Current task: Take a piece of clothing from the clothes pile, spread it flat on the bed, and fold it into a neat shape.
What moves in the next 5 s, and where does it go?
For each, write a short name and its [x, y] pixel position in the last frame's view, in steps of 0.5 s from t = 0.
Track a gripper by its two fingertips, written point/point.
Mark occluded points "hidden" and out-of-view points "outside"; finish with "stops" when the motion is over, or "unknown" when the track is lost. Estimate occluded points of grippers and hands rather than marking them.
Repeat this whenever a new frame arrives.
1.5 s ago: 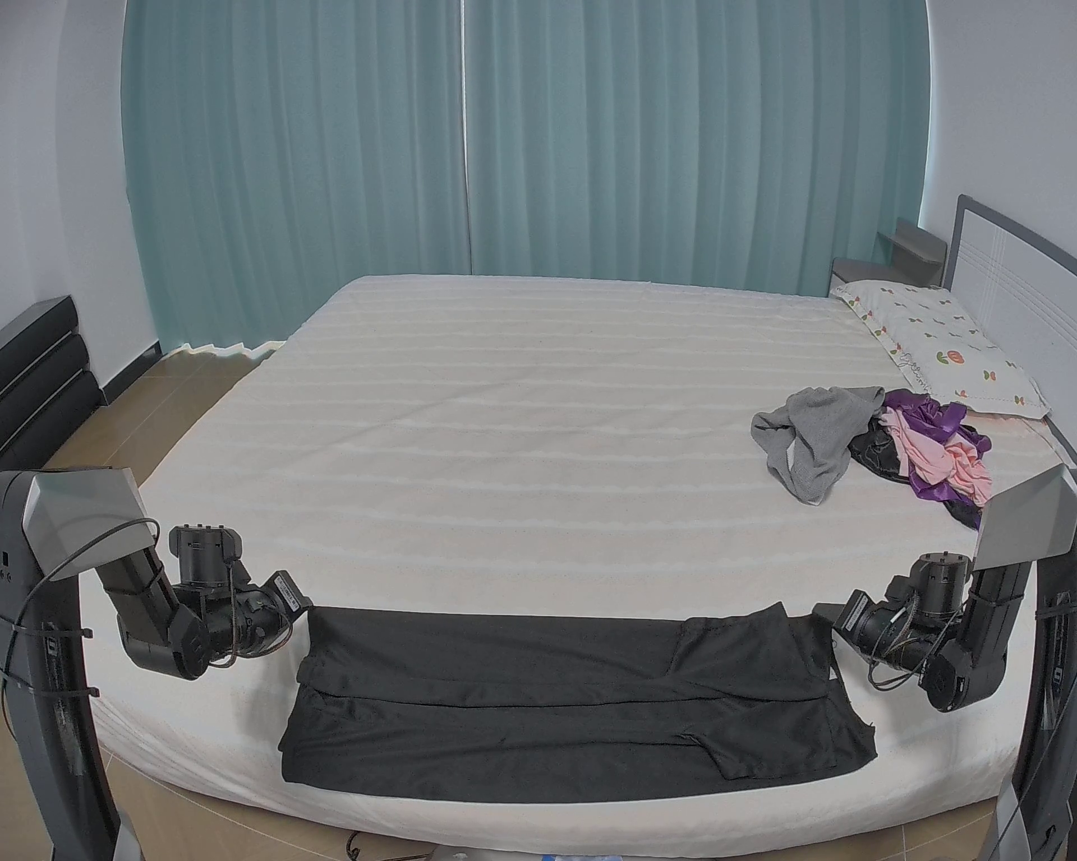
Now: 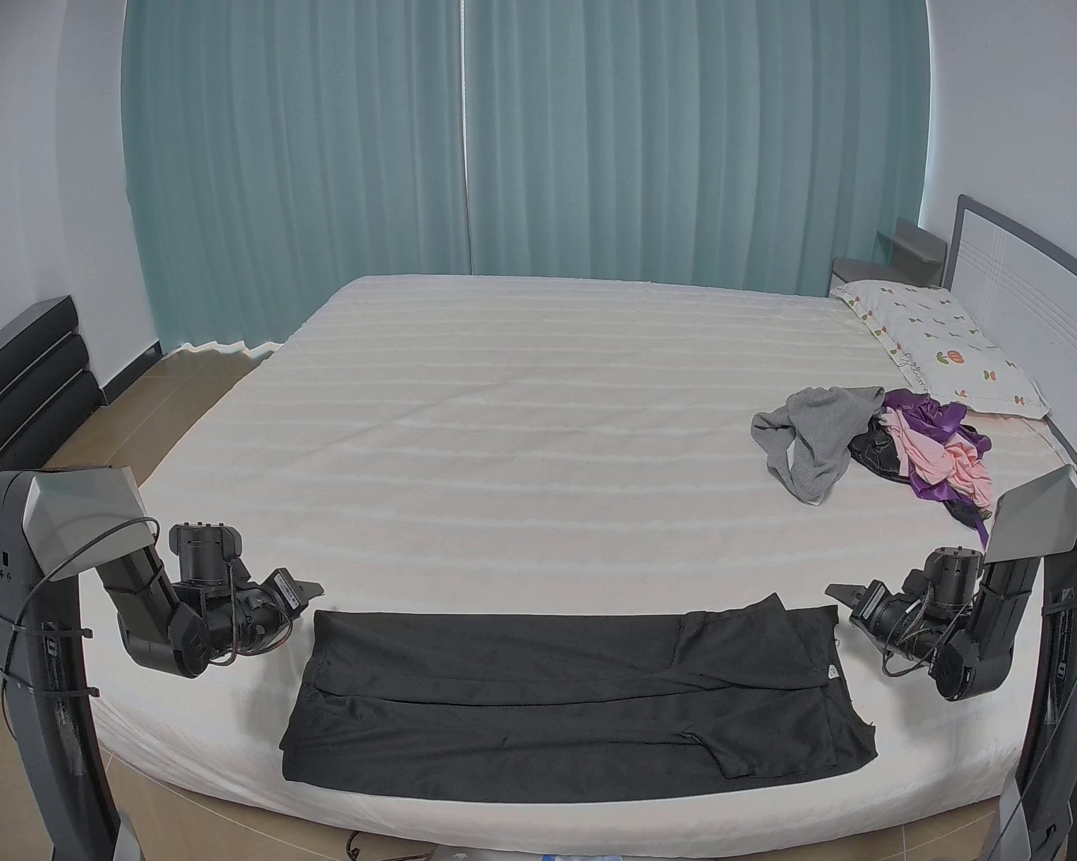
black garment: [577, 705] [577, 705] [577, 705] [577, 705] [577, 705] [579, 693] [581, 679] [579, 672] [572, 671] [540, 673] [508, 676]
robot's left gripper: [298, 612]/[320, 592] [293, 634]/[337, 597] [301, 664]/[355, 654] [313, 686]/[372, 682] [341, 690]/[346, 690] [332, 679]/[336, 678] [334, 671]/[338, 670] [346, 655]/[350, 654] [357, 634]/[361, 632] [398, 628]/[403, 626] [477, 605]/[484, 604]

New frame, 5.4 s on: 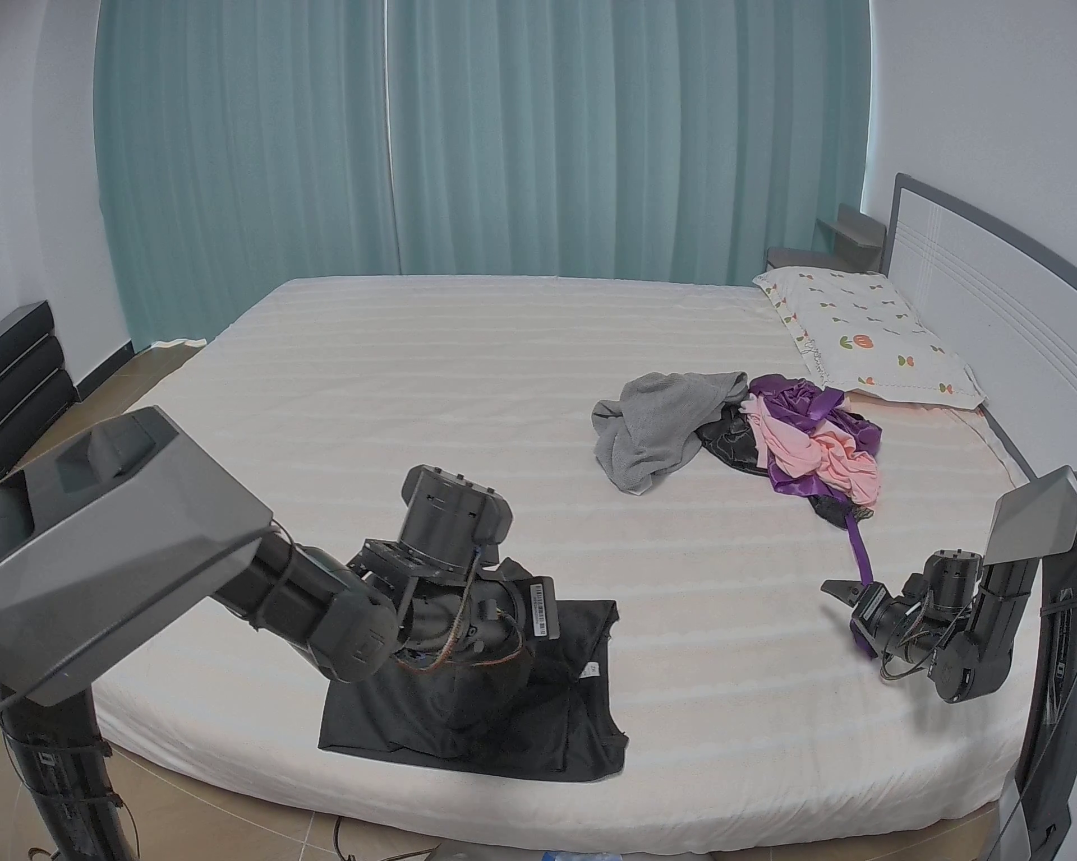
black garment: [473, 681] [469, 686] [466, 689] [469, 678] [474, 661] [501, 659] [572, 657] [628, 659] [644, 664] stops
robot's left gripper: [539, 611]/[546, 610] [548, 639]/[571, 636] [498, 647]/[577, 618] [426, 662]/[484, 617] [400, 655]/[452, 604] [394, 654]/[439, 597] stops
robot's right gripper: [824, 589]/[854, 629] [824, 589]/[854, 629] [824, 589]/[854, 629] [824, 589]/[854, 629] [819, 590]/[849, 629] [788, 588]/[824, 624] [716, 635]/[773, 658] [688, 662]/[760, 668] [721, 687]/[794, 688] [783, 699]/[854, 691] [768, 682]/[827, 687]

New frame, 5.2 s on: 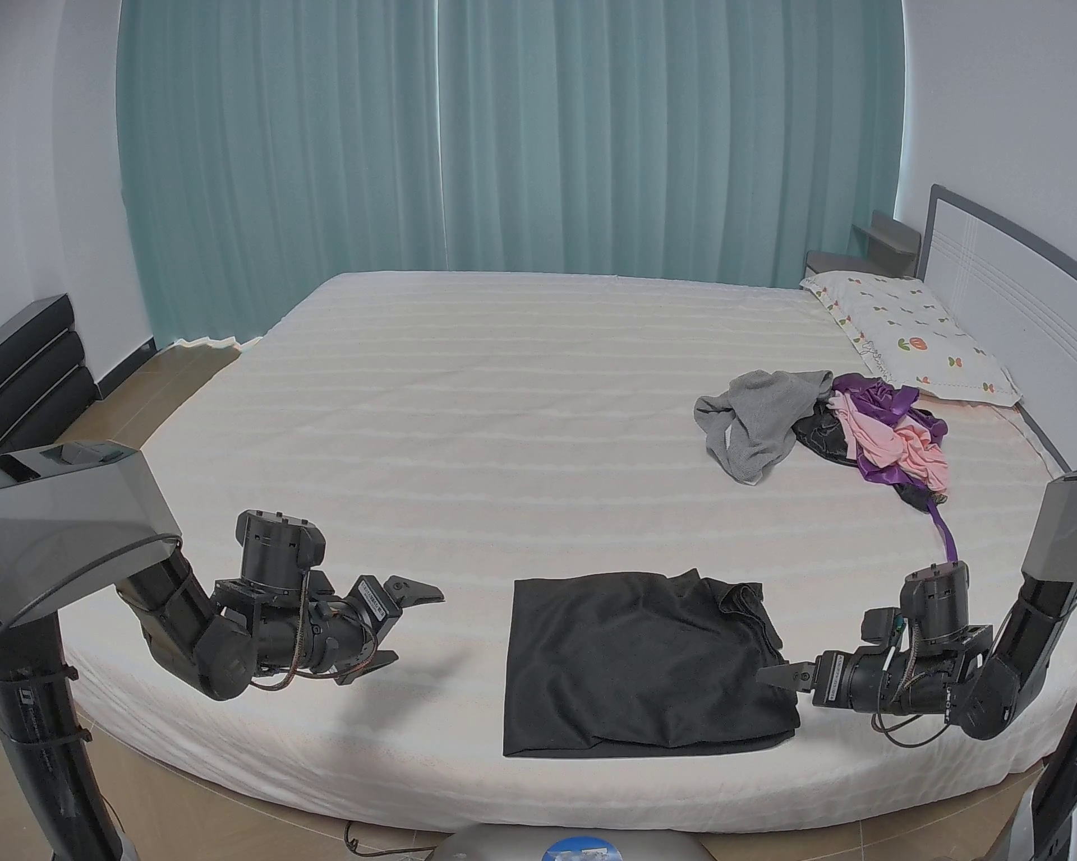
black garment: [644, 664] [646, 665] [647, 666] [648, 669] [650, 682] stops
robot's right gripper: [761, 677]/[815, 686] [766, 695]/[786, 698] [797, 704]/[800, 704] [785, 703]/[818, 704] [733, 625]/[779, 651] [671, 610]/[720, 636] [726, 569]/[768, 601] [733, 566]/[771, 598] [724, 579]/[755, 602] [747, 598]/[750, 600] [778, 581]/[780, 583]

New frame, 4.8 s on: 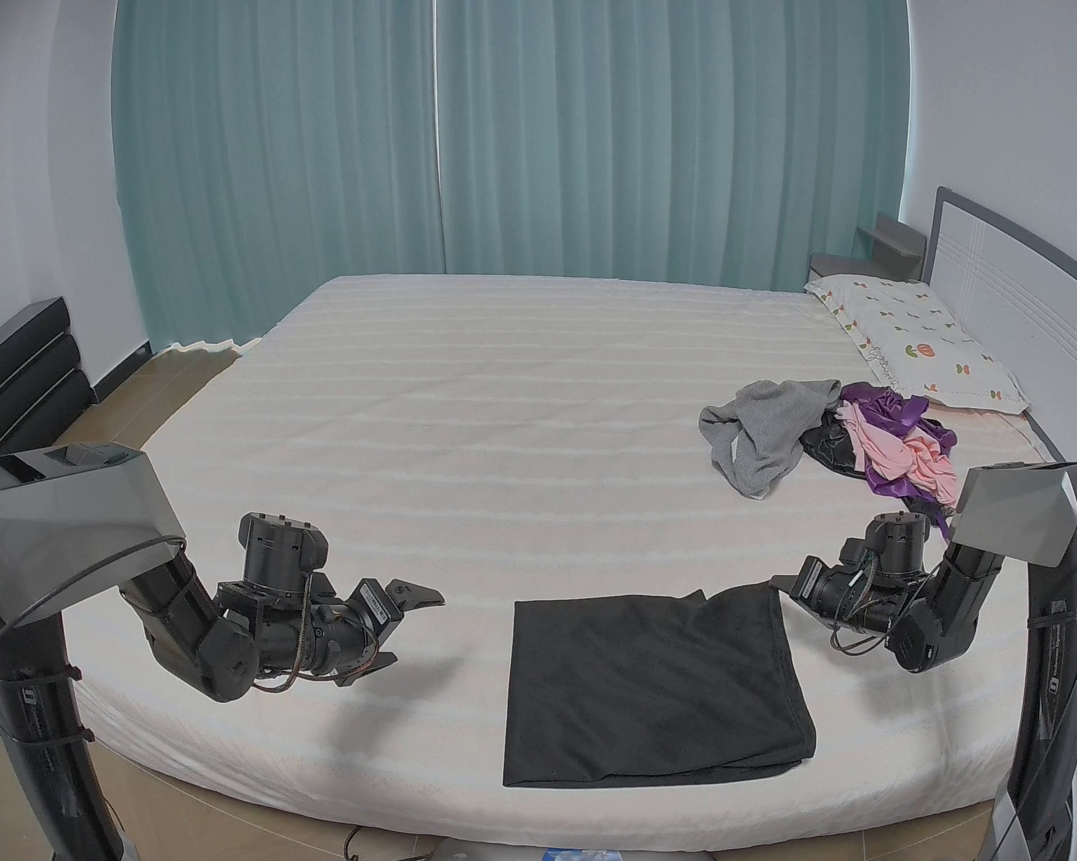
black garment: [655, 689] [656, 687] [656, 687] [655, 684] [651, 657] [651, 651] [652, 651] [652, 650] [630, 651] [597, 658] [596, 663]
robot's left gripper: [394, 657]/[440, 601] [394, 657]/[440, 602] [394, 657]/[440, 602] [392, 657]/[440, 604] [392, 660]/[440, 607] [393, 660]/[441, 607] [393, 659]/[441, 606] [393, 657]/[441, 604] [396, 653]/[443, 599] [404, 639]/[453, 586] [418, 623]/[466, 570]
robot's right gripper: [772, 584]/[774, 586] [783, 582]/[785, 584] [774, 577]/[798, 598] [776, 626]/[813, 657] [775, 678]/[816, 698] [792, 697]/[795, 698] [805, 697]/[808, 697] [788, 690]/[829, 699] [787, 663]/[830, 678] [762, 637]/[803, 662] [694, 574]/[740, 602]

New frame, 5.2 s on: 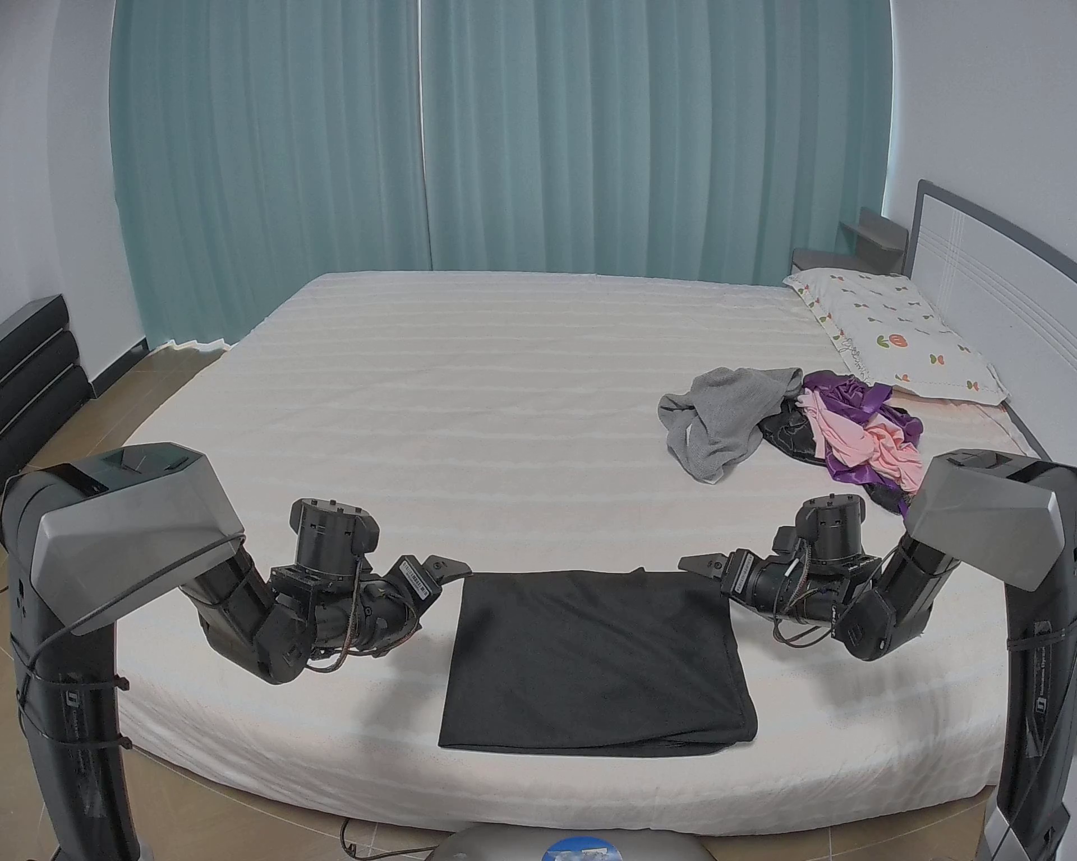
robot's left gripper: [418, 624]/[467, 573] [419, 629]/[468, 578] [419, 629]/[468, 578] [419, 630]/[468, 579] [419, 629]/[468, 578] [419, 629]/[469, 578] [419, 630]/[469, 579] [427, 646]/[484, 606] [452, 643]/[514, 613] [445, 651]/[510, 627] [459, 645]/[511, 626]
robot's right gripper: [684, 566]/[730, 594] [687, 556]/[733, 585] [707, 569]/[710, 571] [719, 567]/[721, 569] [721, 570]/[723, 572] [720, 574]/[726, 577] [714, 551]/[755, 588] [762, 578]/[798, 620] [771, 588]/[802, 632] [769, 594]/[799, 638] [768, 596]/[798, 640]

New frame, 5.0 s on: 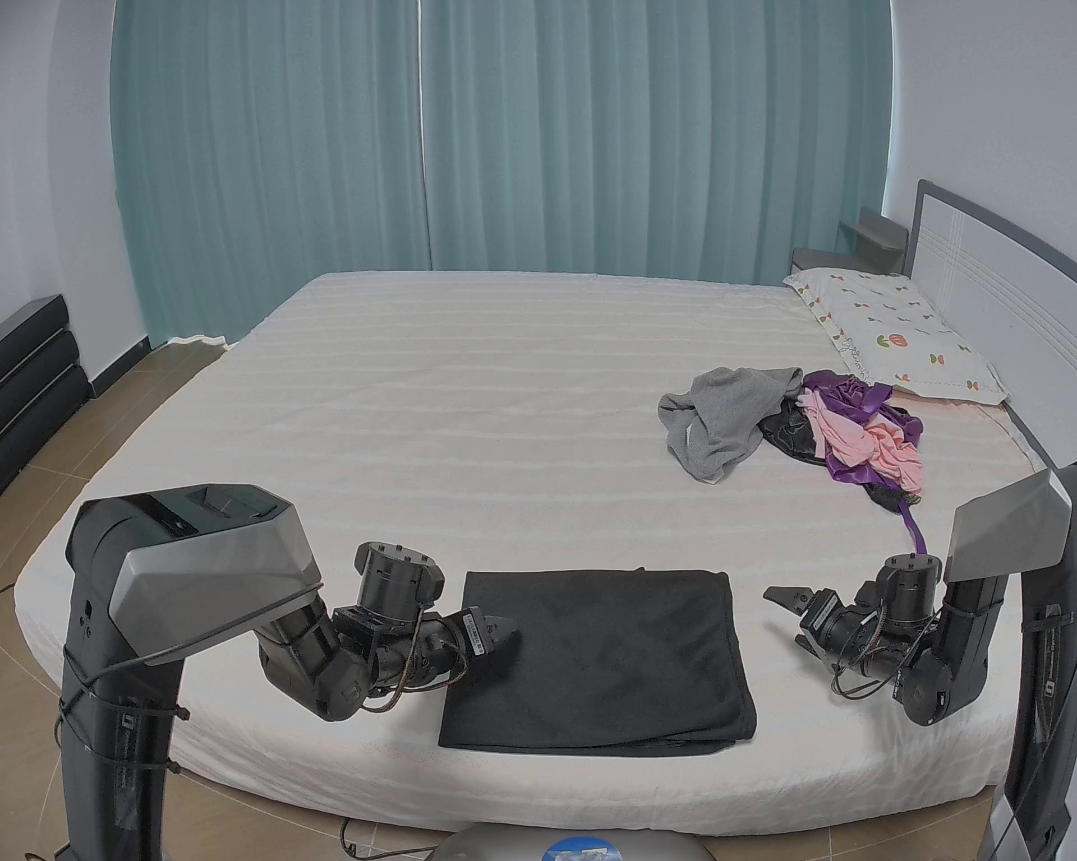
robot's left gripper: [459, 645]/[511, 626] [476, 635]/[480, 633] [474, 639]/[478, 637] [470, 639]/[475, 637] [466, 636]/[471, 634] [454, 626]/[459, 624] [449, 617]/[453, 615] [451, 617]/[455, 615] [428, 635]/[482, 602] [414, 634]/[465, 588] [333, 626]/[372, 568]

